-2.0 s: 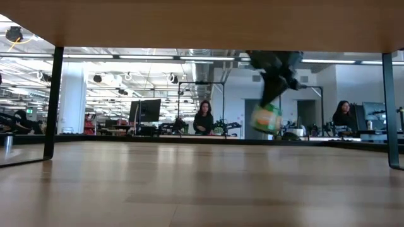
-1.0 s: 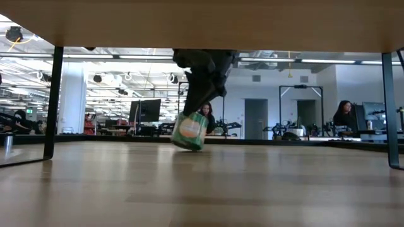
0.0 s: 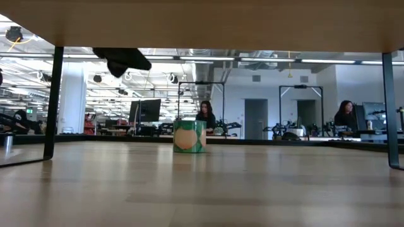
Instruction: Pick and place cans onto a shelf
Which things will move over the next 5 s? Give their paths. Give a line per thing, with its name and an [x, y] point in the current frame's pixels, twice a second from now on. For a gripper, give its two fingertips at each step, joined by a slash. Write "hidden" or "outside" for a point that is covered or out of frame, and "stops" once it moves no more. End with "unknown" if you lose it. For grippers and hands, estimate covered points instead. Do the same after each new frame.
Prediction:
green can with orange circles: [189, 137] [189, 137] [194, 137] [184, 131] [159, 86] hidden hidden hidden hidden hidden hidden
left gripper: [150, 65]/[148, 69] [174, 96]/[171, 99] [188, 120]/[189, 118] [184, 122]/[186, 120] [159, 72]/[163, 72] outside outside outside outside outside outside

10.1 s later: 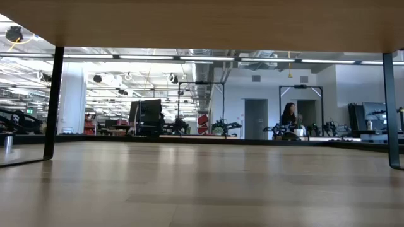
short orange can: hidden hidden [70, 50] [149, 89] [207, 123] [222, 141] [222, 144] [222, 144] [222, 144] [222, 144] hidden
left gripper: outside outside outside outside [207, 115]/[210, 115] [225, 125]/[229, 122] [208, 85]/[208, 87] [168, 56]/[165, 60] [144, 56]/[142, 60] [140, 61]/[138, 65] [139, 64]/[137, 68]
right gripper: outside outside outside outside outside outside outside outside [232, 80]/[234, 83] [227, 110]/[227, 110] outside

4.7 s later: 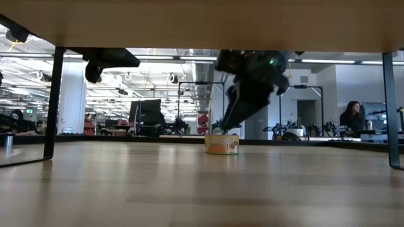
left gripper: [140, 62]/[138, 66] [138, 65]/[136, 69] [137, 68]/[135, 73] [137, 70]/[134, 74] [136, 71]/[133, 76] [136, 69]/[134, 73] outside outside outside outside [107, 46]/[106, 49]

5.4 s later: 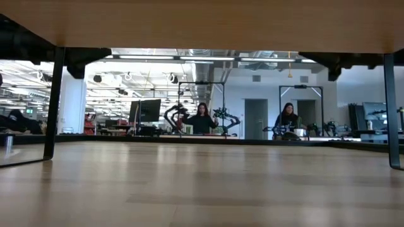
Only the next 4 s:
right gripper: [299, 50]/[299, 54] [302, 56]/[303, 59] [306, 61]/[307, 65] [309, 64]/[309, 68] stops

